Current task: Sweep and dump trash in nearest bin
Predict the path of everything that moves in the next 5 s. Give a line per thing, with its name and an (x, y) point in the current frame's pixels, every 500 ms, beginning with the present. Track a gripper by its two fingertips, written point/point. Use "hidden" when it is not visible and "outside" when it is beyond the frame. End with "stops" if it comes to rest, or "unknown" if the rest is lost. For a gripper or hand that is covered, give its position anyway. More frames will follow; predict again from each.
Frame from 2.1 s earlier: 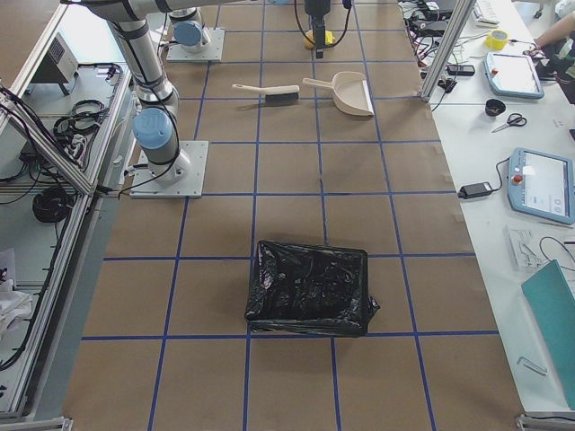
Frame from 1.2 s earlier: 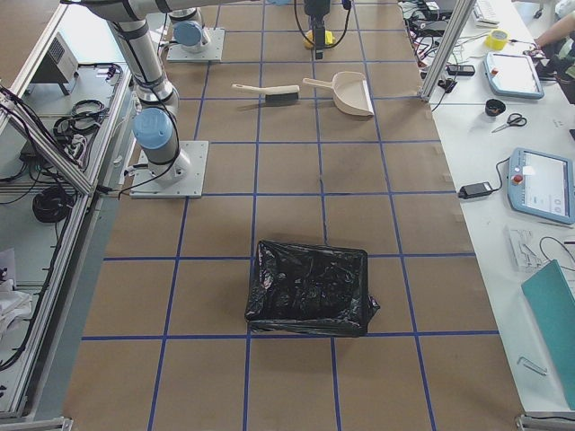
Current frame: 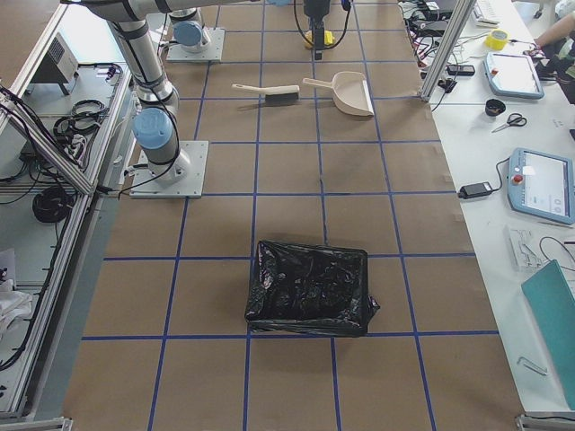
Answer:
robot's left gripper: outside outside outside outside (328, 0)/(329, 11) (341, 23)/(344, 34) (339, 47)/(342, 59) (334, 65)/(336, 78) (323, 74)/(324, 87) (319, 78)/(319, 91) (318, 84)/(318, 89)
robot's right gripper: (315, 44)/(318, 60) (308, 44)/(311, 60) (280, 45)/(283, 59) (259, 65)/(261, 80) (249, 81)/(251, 95) (246, 84)/(247, 96) (244, 89)/(245, 94) (243, 90)/(244, 94) (243, 89)/(242, 93) (242, 85)/(240, 89) (246, 82)/(242, 85)

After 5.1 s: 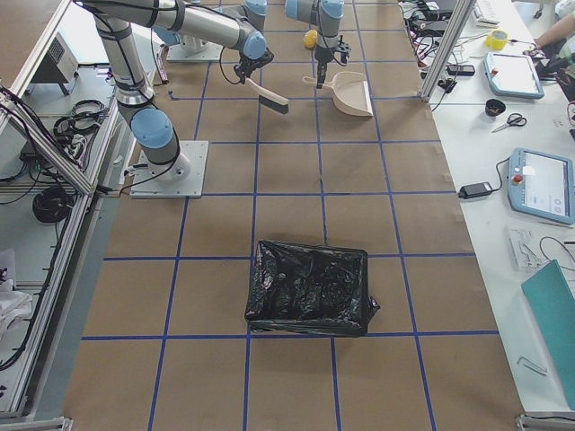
beige hand brush with dark bristles: (268, 97) (267, 95) (267, 95) (268, 94) (269, 93) (271, 91) (274, 89) (281, 84) (293, 69) (297, 59) (297, 51)
beige dustpan: (347, 92) (347, 92) (348, 78) (350, 57) (352, 36) (341, 25) (327, 16) (316, 8) (318, 10) stops
robot's left gripper: (318, 84)/(318, 89) (318, 83)/(317, 88) (323, 69)/(322, 74) (326, 36)/(324, 41) (327, 16)/(323, 20) (323, 4)/(318, 7) outside outside outside outside outside
robot's right gripper: (246, 82)/(242, 84) (249, 80)/(244, 82) (250, 79)/(245, 81) (250, 79)/(246, 81) (252, 77)/(247, 79) (254, 75)/(249, 77) (254, 75)/(250, 77) (265, 69)/(260, 71) (279, 54)/(274, 56) (277, 35)/(273, 37) (278, 31)/(274, 34)

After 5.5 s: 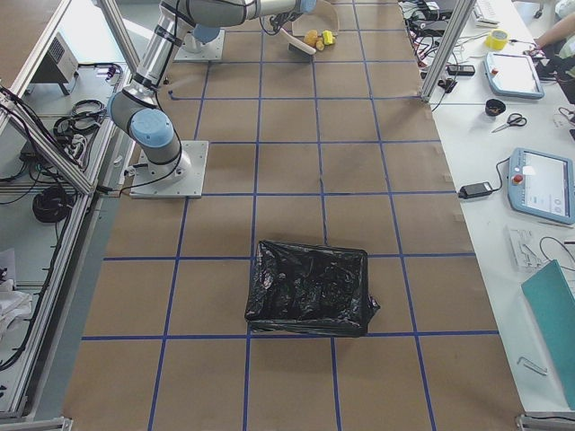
beige hand brush with dark bristles: (297, 43) (299, 38) (300, 32) (302, 29) (309, 34) (315, 38) (321, 42) (323, 41) (319, 32) (316, 26) (313, 25)
yellow sponge: (328, 38) (330, 37) (331, 36) (332, 36) (332, 36) (332, 35) (332, 35) (331, 31) (327, 21) (324, 15) hidden
orange-brown bread roll: (311, 38) (314, 33) (318, 29) (321, 25) (320, 24) (319, 24) (321, 23) (322, 22) (318, 18) (315, 15) (313, 14)
robot's right gripper: (278, 32)/(275, 34) (278, 33)/(276, 36) (278, 27)/(277, 31) (273, 22)/(273, 26) (273, 21)/(272, 25) (286, 27)/(283, 30) (303, 33)/(300, 35) (297, 37)/(296, 40) (296, 35)/(297, 39) (290, 33)/(293, 37) (287, 33)/(291, 36)

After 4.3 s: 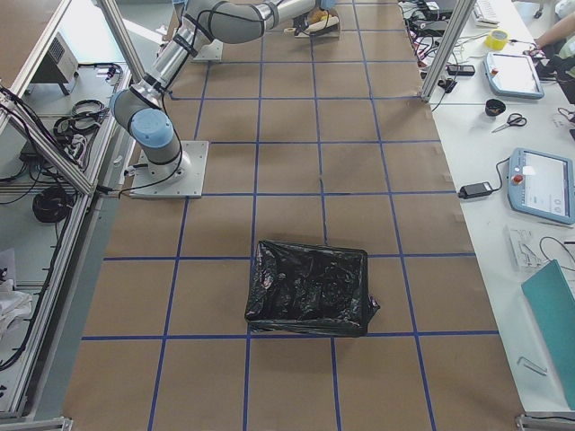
beige hand brush with dark bristles: (317, 27) (314, 25) (311, 24) (309, 29) (306, 40) (298, 56) (285, 75) (276, 87) stops
robot's right gripper: (294, 34)/(296, 38) (289, 33)/(292, 37) (286, 30)/(290, 34) (290, 31)/(292, 35) (286, 36)/(287, 40) (271, 56)/(271, 60) (253, 78)/(253, 82) (249, 82)/(249, 86) (249, 85)/(249, 89) (252, 85)/(252, 91) (254, 82)/(254, 92)

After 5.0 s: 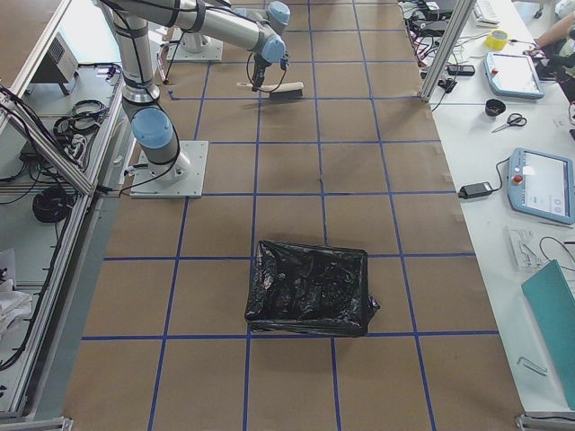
robot's right gripper: (254, 82)/(253, 92) (257, 79)/(257, 90) (279, 50)/(279, 63) (284, 18)/(283, 32) (300, 23)/(298, 40) (305, 37)/(305, 54) (318, 41)/(318, 59) stops

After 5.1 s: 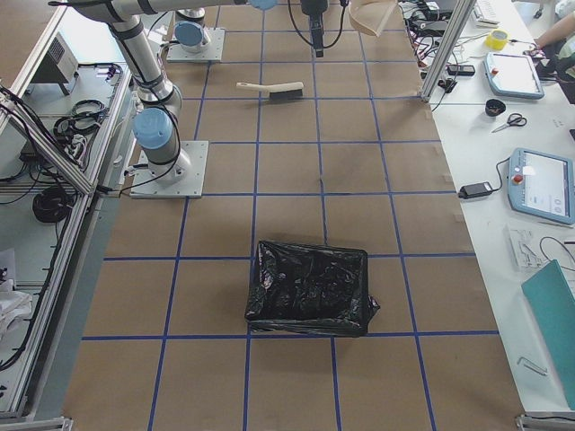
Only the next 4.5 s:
beige dustpan: (369, 13) (366, 28) (363, 44) (363, 60) (363, 76) (361, 84) (359, 87) (356, 89) stops
robot's left gripper: outside/(336, 2) (333, 19)/(331, 22) (335, 32)/(333, 35) (340, 50)/(340, 54) (337, 67)/(337, 71) (333, 74)/(333, 78) (330, 76)/(330, 80) (330, 76)/(330, 80) (329, 76)/(329, 81) (328, 71)/(327, 82)

